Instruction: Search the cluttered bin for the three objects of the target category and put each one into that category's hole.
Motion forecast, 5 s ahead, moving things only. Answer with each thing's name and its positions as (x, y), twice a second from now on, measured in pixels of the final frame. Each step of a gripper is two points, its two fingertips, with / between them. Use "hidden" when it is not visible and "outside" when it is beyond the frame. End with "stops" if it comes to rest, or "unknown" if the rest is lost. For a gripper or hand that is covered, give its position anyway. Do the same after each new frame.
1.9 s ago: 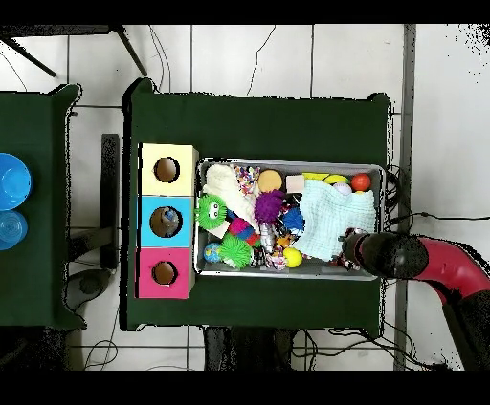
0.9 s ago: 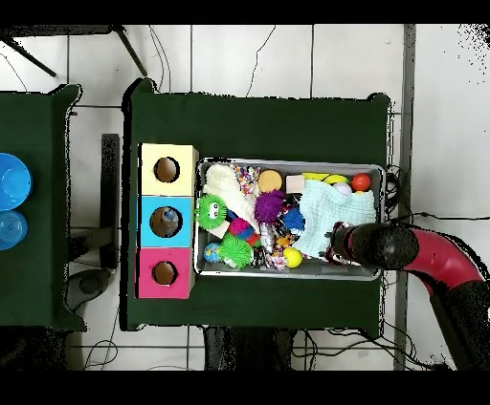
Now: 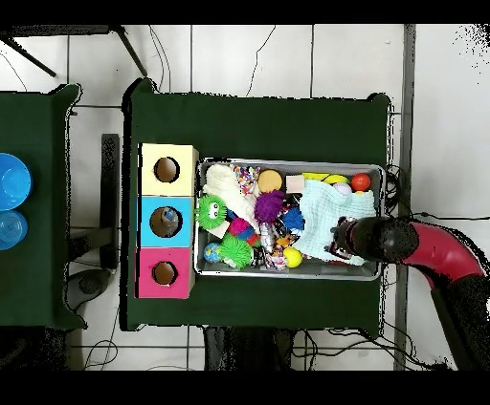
light blue cloth: (335, 222) (335, 222) (335, 222) (335, 222) (335, 221) (335, 221) (335, 220) (333, 217) (325, 218) (312, 218) (300, 209)
robot gripper: (326, 250)/(332, 230) (327, 249)/(333, 231) (327, 249)/(332, 231) (326, 246)/(331, 229) (327, 241)/(330, 231) (329, 239)/(331, 233) (331, 237)/(333, 231) (329, 230)/(330, 224) (317, 232)/(317, 226) (304, 232)/(304, 227) (294, 223)/(293, 217)

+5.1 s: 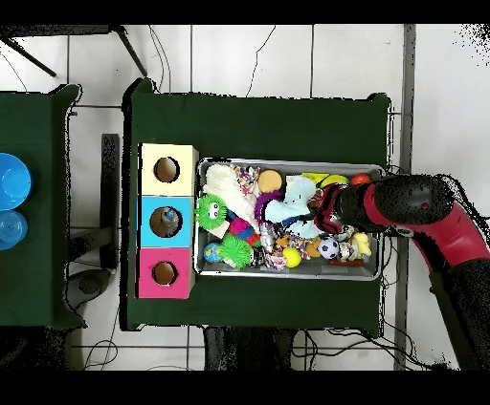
light blue cloth: (297, 208) (274, 216) (256, 225) (258, 228) (263, 221) (263, 217) (261, 215) (258, 216) (256, 242) (269, 252) (283, 243)
robot gripper: (292, 221)/(291, 216) (270, 232)/(269, 226) (256, 240)/(256, 235) (261, 241)/(260, 235) (265, 238)/(264, 232) (263, 236)/(262, 231) (261, 235)/(260, 229) (260, 238)/(260, 233) (265, 262)/(263, 257) (281, 270)/(278, 265) (296, 258)/(292, 254)

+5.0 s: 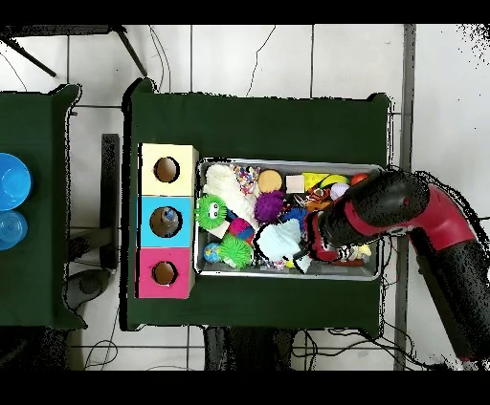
light blue cloth: (283, 243) (300, 232) (312, 223) (317, 221) stops
robot gripper: (296, 258)/(292, 254) (315, 239)/(312, 234) (333, 230)/(330, 225) (340, 230)/(337, 220) (337, 231)/(336, 211) (326, 224)/(331, 203) (317, 211)/(324, 191) (293, 208)/(301, 188) (267, 209)/(275, 188) (254, 205)/(262, 185) (255, 213)/(264, 194)

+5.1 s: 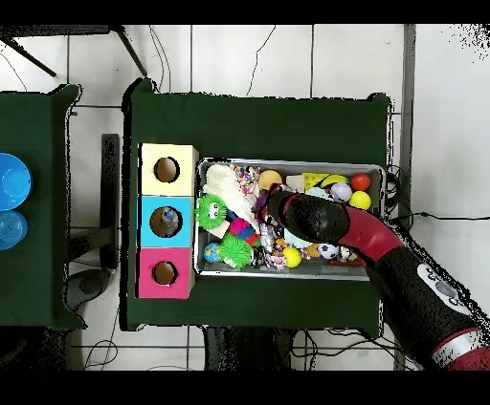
blue spiky ball: (237, 212) (237, 212) (237, 212) (237, 212) (236, 212) (234, 211) (233, 211) (232, 211) (231, 211) (228, 216) (223, 229)
robot gripper: (255, 215)/(264, 196) (256, 219)/(266, 201) (255, 219)/(266, 202) (252, 220)/(263, 202) (241, 222)/(253, 205) (237, 220)/(250, 204) (236, 217)/(247, 203) (235, 212)/(241, 204) (234, 212)/(238, 206) (234, 218)/(237, 212) (234, 233)/(236, 227)

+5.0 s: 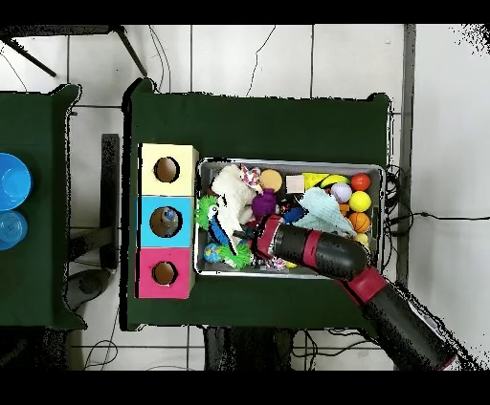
cream cloth: (231, 203) (231, 214) (233, 234) (238, 245) (240, 236) (242, 230) (244, 231) (245, 232) (248, 232) stops
blue spiky ball: (223, 229) (220, 241) (221, 266) (233, 275) (247, 258) (253, 244) (259, 242) (263, 244) (266, 245) stops
robot gripper: (234, 233)/(236, 227) (232, 244)/(233, 238) (234, 264)/(234, 257) (245, 272)/(242, 266) (256, 259)/(253, 253) (263, 241)/(261, 235) (268, 239)/(265, 229) (273, 243)/(268, 223) (277, 235)/(274, 214) (274, 223)/(275, 201) (265, 212)/(270, 192)

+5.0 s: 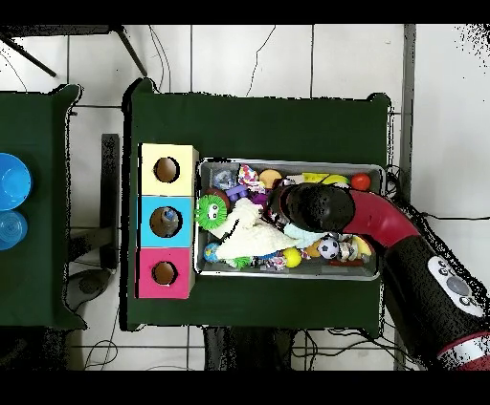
cream cloth: (250, 233) (250, 233) (250, 233) (250, 233) (249, 233) (246, 234) (243, 235) stops
robot gripper: (265, 212)/(270, 192) (267, 195)/(277, 177) (261, 198)/(272, 180) (251, 205)/(264, 188) (246, 208)/(260, 192) (241, 213)/(255, 197) (235, 215)/(249, 200) (232, 211)/(247, 197) (230, 210)/(244, 197) (225, 210)/(240, 197) (223, 209)/(237, 195)

